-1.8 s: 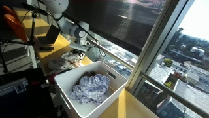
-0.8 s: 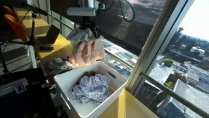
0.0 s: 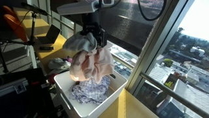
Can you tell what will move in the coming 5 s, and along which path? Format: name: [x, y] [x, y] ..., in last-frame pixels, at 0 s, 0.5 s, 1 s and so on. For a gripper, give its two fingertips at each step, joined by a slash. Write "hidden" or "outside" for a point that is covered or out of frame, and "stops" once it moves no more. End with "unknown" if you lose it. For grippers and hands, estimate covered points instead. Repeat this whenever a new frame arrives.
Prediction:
peach cloth: [92, 64] [87, 84] [89, 88] [91, 92] stops
pale green cloth: [80, 43] [78, 67] [82, 80] [85, 92] [87, 96] stops
off-white towel: [60, 66] [60, 66] [60, 66] [60, 66] [60, 66] [60, 66] [62, 66] [64, 65] [66, 63] [71, 54] [79, 43]
dark blue garment: [71, 63] [71, 63] [71, 63] [71, 63] [71, 63] hidden [71, 67] [71, 67] [71, 67] [77, 62] [87, 54]
gripper: [96, 52]/[94, 52] [90, 74]/[89, 74] [94, 79]/[87, 77] [93, 57]/[81, 57] [72, 50]/[61, 51] [73, 65]/[63, 64] [75, 71]/[67, 69] [73, 69]/[69, 69] [73, 66]/[73, 66] [77, 56]/[77, 56] [87, 46]/[87, 46]

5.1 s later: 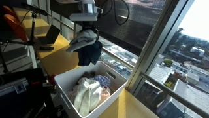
off-white towel: [82, 40] [86, 62] [90, 76] [92, 76] [95, 78] stops
dark blue garment: [89, 52] [93, 76] [96, 90] [97, 91] [97, 93] stops
red and green plush toy: [54, 80] [54, 80] [54, 80] [54, 80] [54, 80] [54, 80] [54, 80] [54, 80] [54, 80] [53, 81] [58, 76]
gripper: [91, 45]/[91, 45] [98, 64]/[98, 64] [101, 79]/[101, 79] [102, 75]/[98, 74] [105, 61]/[95, 60] [89, 52]/[78, 52] [75, 65]/[64, 65] [74, 70]/[62, 70] [70, 74]/[58, 74] [65, 79]/[52, 79] [60, 84]/[52, 83]

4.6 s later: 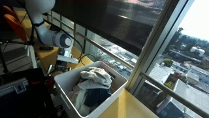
red and green plush toy: [53, 81] [59, 74] [64, 68] [73, 62] [82, 64] [79, 80] [74, 89] [72, 90] stops
gripper: [64, 80]/[51, 80] [60, 84]/[53, 84] [63, 74]/[61, 74] [74, 58]/[72, 57] [86, 56]/[83, 56] [80, 77]/[77, 77] [82, 82]/[71, 81] [86, 72]/[71, 70] [80, 48]/[67, 48] [77, 41]/[65, 41] [77, 41]/[65, 41]

